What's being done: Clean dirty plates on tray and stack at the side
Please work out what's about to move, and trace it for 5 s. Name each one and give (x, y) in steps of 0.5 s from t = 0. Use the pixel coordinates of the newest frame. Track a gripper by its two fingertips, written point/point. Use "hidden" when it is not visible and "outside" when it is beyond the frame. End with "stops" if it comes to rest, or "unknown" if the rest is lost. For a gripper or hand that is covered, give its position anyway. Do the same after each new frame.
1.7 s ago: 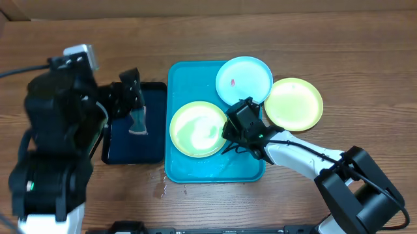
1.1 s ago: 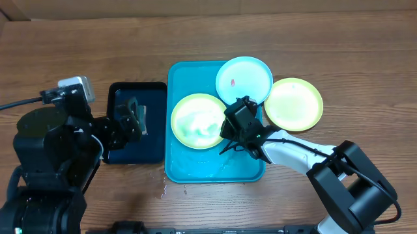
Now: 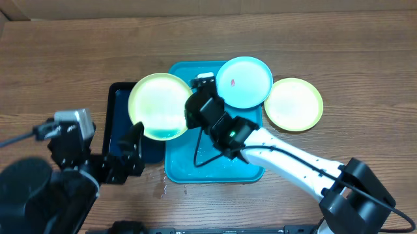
yellow-green plate: (161, 107) (146, 98) (131, 87) (120, 69) (114, 61) (112, 58) (124, 76) (139, 100) (170, 96) (257, 77) (306, 91)
robot's left gripper: (97, 127)/(140, 126) (100, 144)/(143, 142) (101, 146)/(143, 144) (102, 153)/(144, 151) stops
robot's right gripper: (193, 101)/(194, 101) (176, 91)/(176, 91) (169, 77)/(169, 77) (161, 55)/(161, 55) (155, 54)/(156, 54) (157, 50)/(157, 50) (161, 59)/(162, 58) (176, 93)/(176, 93) (203, 88)/(204, 88) (298, 86)/(299, 86) (336, 110)/(336, 110)

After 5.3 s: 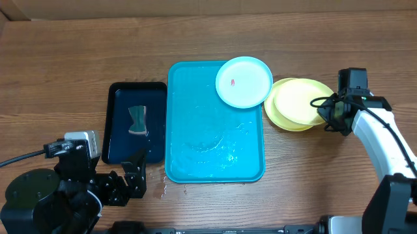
yellow-green plate: (304, 101) (301, 104) (295, 103) stops
light blue plate: (244, 82) (244, 82) (244, 82) (244, 82) (244, 82) (244, 82) (244, 82) (244, 82) (244, 82) (238, 88) (232, 94)
robot's right gripper: (332, 118)/(332, 118) (329, 121)/(329, 121) (314, 111)/(331, 127) (295, 104)/(311, 112) (270, 85)/(283, 87) (267, 81)/(280, 83) (269, 85)/(278, 86) (268, 89)/(276, 91) (268, 91)/(274, 92) (270, 91)/(271, 91) (263, 94)/(263, 94)

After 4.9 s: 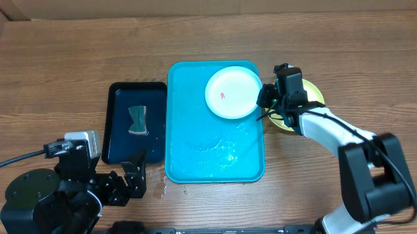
light blue plate: (233, 92) (226, 101) (220, 111) (217, 111) (216, 109) (215, 110) stops
robot's left gripper: (102, 153)/(144, 151) (102, 153)/(144, 151) (102, 153)/(144, 151) (102, 153)/(144, 151) (102, 153)/(144, 151) (102, 153)/(144, 151) (102, 153)/(144, 151) (102, 153)/(144, 151) (102, 153)/(144, 151) (97, 135)/(141, 135) (105, 142)/(145, 137)
robot's right gripper: (264, 93)/(264, 93) (251, 110)/(251, 110) (241, 110)/(251, 113) (247, 109)/(256, 111) (245, 117)/(245, 117) (243, 118)/(245, 119) (244, 118)/(244, 118) (243, 120)/(247, 122) (241, 119)/(250, 122) stops

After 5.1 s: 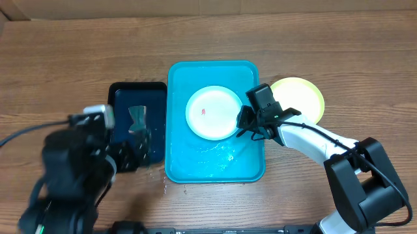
light blue plate: (214, 112) (214, 112) (214, 112) (214, 112) (214, 112) (214, 112) (212, 112) (211, 112) (205, 116) (202, 120) (201, 124)
green sponge: (137, 120) (137, 120) (137, 120) (137, 120) (139, 120) (140, 122) (137, 107) (142, 103) (173, 96) (195, 104) (198, 107)
robot's left gripper: (110, 138)/(148, 132) (133, 126)/(147, 122) (132, 127)/(146, 124) (128, 121)/(138, 119) (136, 121)/(145, 119) (141, 122)/(141, 122) (137, 105)/(137, 105) (140, 103)/(140, 103) (172, 94)/(173, 94) (197, 104)/(197, 104) (196, 106)/(196, 106)
robot's right gripper: (240, 119)/(251, 122) (240, 119)/(251, 122) (240, 119)/(251, 122) (240, 119)/(251, 122) (240, 119)/(251, 122) (236, 118)/(256, 123) (243, 116)/(245, 117) (235, 122)/(244, 125) (236, 122)/(236, 122) (233, 128)/(233, 128) (231, 130)/(236, 131)

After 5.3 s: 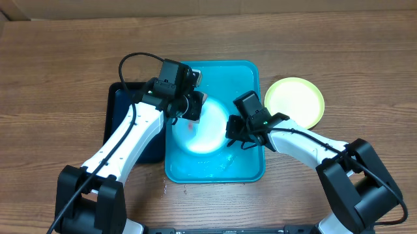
green sponge: (197, 108) (195, 110) (193, 115) (192, 118) (193, 118) (195, 123) (207, 122) (202, 122) (192, 122) stops
robot's left gripper: (194, 106)/(195, 107) (193, 109)/(194, 109) (192, 116)/(192, 116) (192, 118)/(192, 118) (192, 116)/(193, 116) (193, 124)/(194, 124) (208, 128)/(209, 128) (202, 111)/(202, 111) (191, 122)/(197, 122) (190, 123)/(195, 124) (192, 126)/(192, 126)
robot's right gripper: (232, 132)/(232, 132) (237, 134)/(238, 134) (237, 130)/(241, 131) (237, 129)/(237, 129) stops

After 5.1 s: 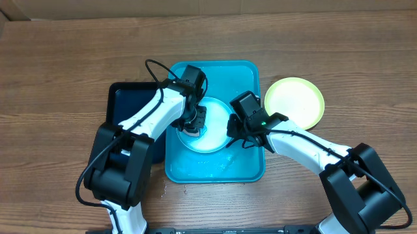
green sponge: (193, 123) (197, 122) (207, 116) (199, 116) (191, 116) (194, 113) (195, 114) (197, 121) (195, 117) (150, 117) (140, 129)
robot's left gripper: (191, 126)/(191, 126) (194, 126)/(194, 126) (214, 121)/(214, 121) (193, 116)/(194, 116) (197, 125)/(197, 125) (210, 112)/(210, 112) (192, 119)/(192, 119) (200, 126)/(200, 126) (195, 116)/(195, 116) (139, 120)/(140, 120) (135, 132)/(144, 129)

